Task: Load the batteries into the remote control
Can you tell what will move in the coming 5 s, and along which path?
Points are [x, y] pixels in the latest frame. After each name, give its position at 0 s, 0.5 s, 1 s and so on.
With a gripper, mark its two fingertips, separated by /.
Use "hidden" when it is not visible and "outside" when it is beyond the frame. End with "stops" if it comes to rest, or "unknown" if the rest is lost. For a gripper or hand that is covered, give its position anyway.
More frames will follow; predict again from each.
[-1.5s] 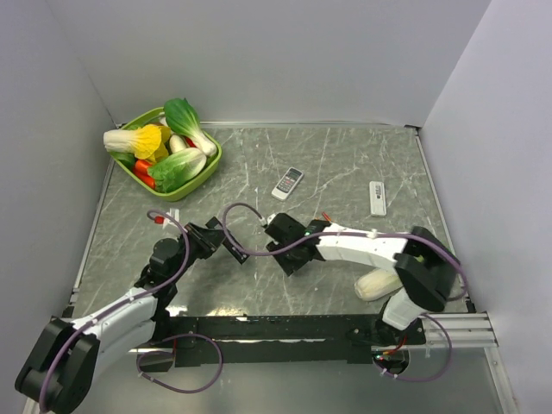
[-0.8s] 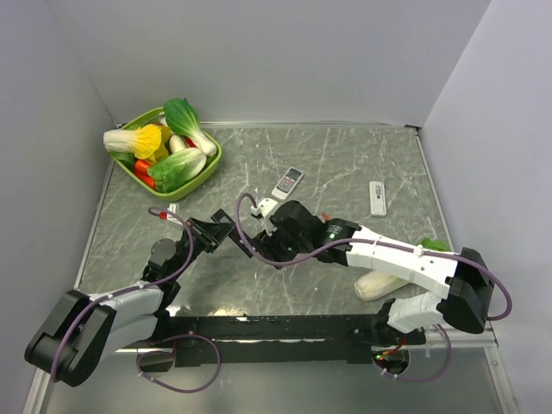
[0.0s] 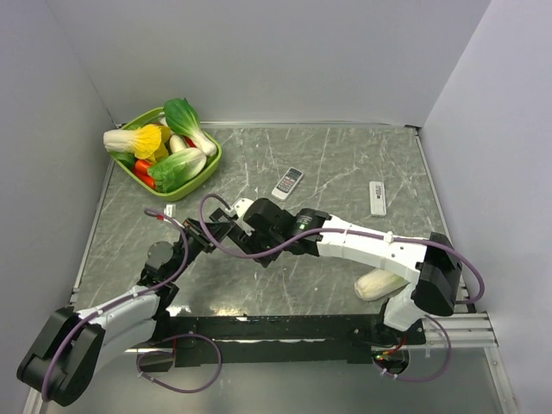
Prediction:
robot's right gripper: [256, 258]/[264, 248] [255, 258]/[263, 247] [255, 258]/[263, 247] [255, 258]/[263, 246] [256, 256]/[263, 245] [254, 255]/[262, 244] [253, 255]/[261, 243] [254, 256]/[261, 244] [252, 255]/[261, 242] [249, 256]/[260, 240] [246, 257]/[262, 235]

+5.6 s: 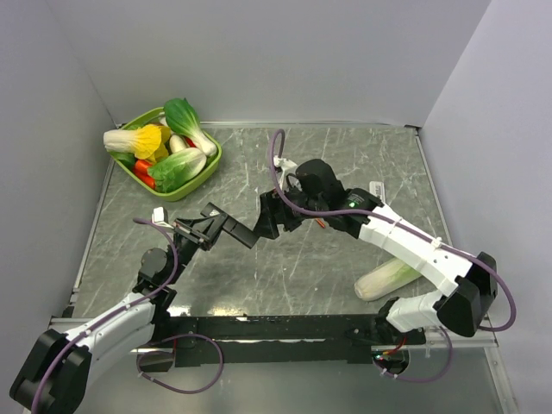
black remote control: [230, 226] [229, 226] [229, 225] [228, 224] [228, 224] [232, 226] [234, 227] [234, 228] [239, 231] stops
robot's left gripper: [226, 215]/[226, 213] [226, 214]/[225, 213] [226, 214]/[225, 213] [225, 213]/[224, 212] [226, 213]/[225, 212] [229, 214]/[228, 213] [233, 217]/[232, 215] [232, 217]/[231, 216] [236, 220]/[235, 219] stops
robot's right gripper: [254, 232]/[272, 221] [241, 231]/[252, 226] [239, 235]/[243, 234] [239, 234]/[242, 233] [238, 233]/[241, 233] [238, 232]/[240, 232] [238, 232]/[240, 232] [235, 225]/[244, 223] [235, 218]/[246, 215] [246, 226]/[257, 221] [250, 234]/[259, 230]

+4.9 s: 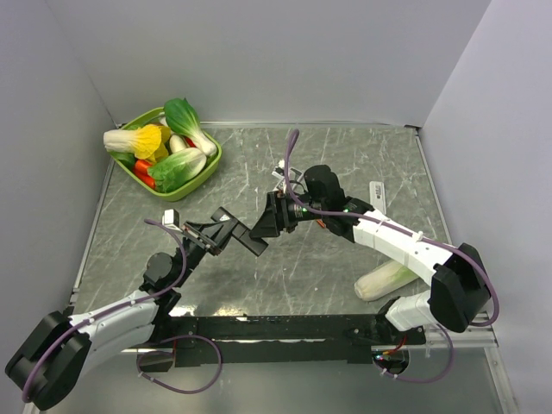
black remote control: [240, 232] [240, 232] [240, 232] [240, 232] [242, 236] [248, 238] stops
robot's left gripper: [237, 221]/[236, 219] [237, 220]/[236, 219] [237, 220]/[236, 219] [237, 221]/[237, 220] [239, 226]/[238, 225] [247, 228]/[247, 226] [252, 228]/[252, 226] stops
robot's right gripper: [250, 234]/[259, 229] [250, 237]/[258, 233] [250, 238]/[258, 233] [248, 229]/[262, 219] [276, 240]/[282, 206] [273, 262]/[269, 236] [271, 265]/[266, 246] [270, 269]/[264, 249] [269, 270]/[263, 250] [267, 267]/[262, 247] [264, 263]/[259, 245]

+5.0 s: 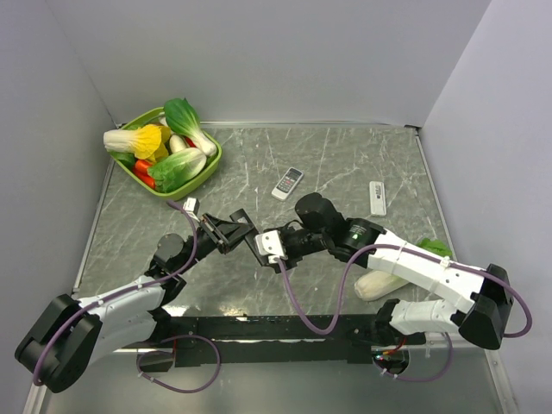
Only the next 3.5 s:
black remote control: [252, 238] [252, 237] [243, 219] [227, 231] [224, 236] stops
robot's left gripper: [254, 227]/[254, 225] [253, 225]/[253, 224] [243, 209]/[246, 207] [216, 228]/[220, 228] [213, 224]/[240, 231] [220, 188]/[250, 185] [150, 188]/[182, 180] [121, 201]/[153, 190]
robot's right gripper: [264, 263]/[259, 245] [263, 264]/[258, 237] [288, 235]/[305, 208] [302, 244]/[325, 230] [318, 236]/[345, 229] [359, 225]/[388, 225] [386, 221]/[416, 225] [388, 220]/[420, 224]

